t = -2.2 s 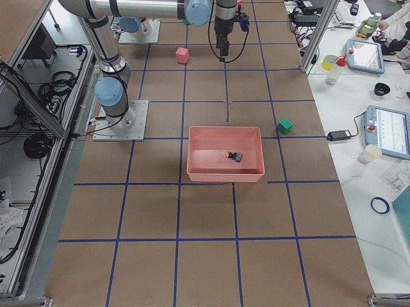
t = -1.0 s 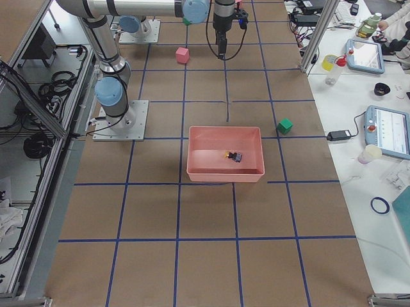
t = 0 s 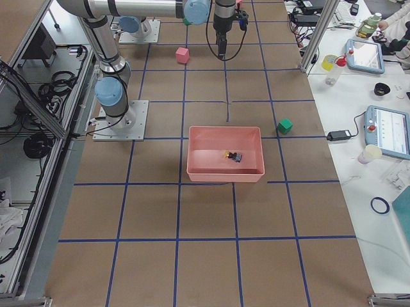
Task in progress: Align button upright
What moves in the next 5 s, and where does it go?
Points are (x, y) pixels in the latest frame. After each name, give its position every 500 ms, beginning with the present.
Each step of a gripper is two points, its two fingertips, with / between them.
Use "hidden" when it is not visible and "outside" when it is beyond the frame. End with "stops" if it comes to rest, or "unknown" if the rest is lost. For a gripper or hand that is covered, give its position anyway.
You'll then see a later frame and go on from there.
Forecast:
robot's right gripper: (219, 45)/(220, 58) (218, 46)/(219, 59) (218, 46)/(219, 59) (223, 59)/(223, 72) (242, 96)/(238, 109) (242, 118)/(238, 130) (237, 136)/(232, 150) (235, 145)/(230, 158) (234, 148)/(230, 161) (233, 151)/(228, 164) (230, 155)/(228, 163)

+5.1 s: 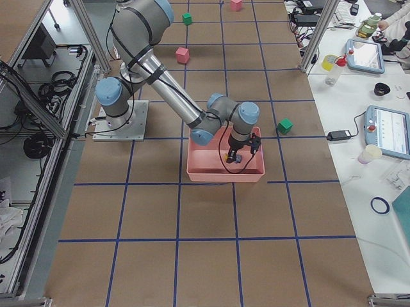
yellow-capped push button: (234, 157) (238, 149) (242, 141) (246, 126) (249, 93) (247, 76) (245, 63) (243, 64) stops
robot's left gripper: outside outside outside outside outside outside outside outside outside outside outside/(229, 2)
robot's right gripper: (230, 156)/(228, 162) (232, 153)/(230, 158) (237, 142)/(235, 148) (241, 126)/(241, 131) (244, 91)/(245, 95) (242, 70)/(244, 73) (242, 65)/(243, 68) (239, 64)/(240, 68) (238, 65)/(239, 69) (237, 64)/(239, 68) (237, 57)/(241, 67)

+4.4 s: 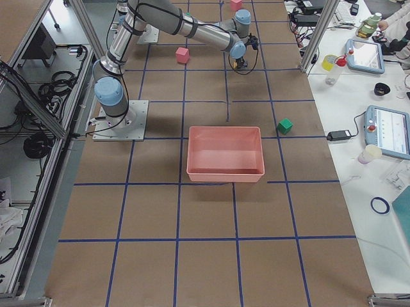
robot's left gripper: outside outside (226, 6)/(226, 15) (220, 21)/(219, 30) (221, 29)/(220, 38) (228, 38)/(227, 47) (233, 51)/(233, 60) (235, 58)/(234, 67) (236, 61)/(236, 69) (236, 63)/(236, 68) (238, 61)/(238, 65)
robot's right gripper: (237, 64)/(239, 68) (237, 58)/(240, 68) (239, 58)/(245, 67) (238, 60)/(244, 71) (225, 47)/(229, 58) (227, 46)/(230, 58) (228, 49)/(231, 61) (228, 48)/(230, 60) (228, 47)/(230, 59) (225, 47)/(228, 59) (224, 48)/(226, 60)

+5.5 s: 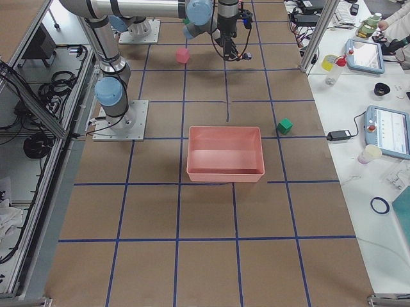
yellow-capped push button: (245, 56) (238, 57) (231, 58) (226, 61) stops
robot's left gripper: (240, 56)/(240, 60) (238, 53)/(239, 55) (227, 55)/(232, 56) (226, 56)/(232, 56) (223, 60)/(229, 61) (224, 60)/(229, 61) (224, 59)/(231, 60) (223, 55)/(236, 56) (230, 41)/(242, 42) (227, 14)/(232, 20) outside

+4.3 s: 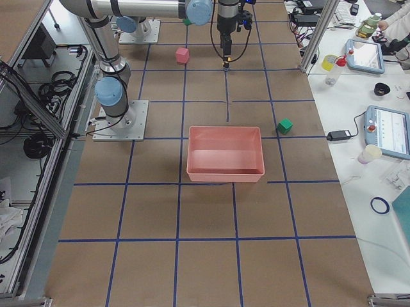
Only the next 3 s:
robot's left gripper: (230, 28)/(239, 32) outside/(225, 4) outside outside outside outside outside

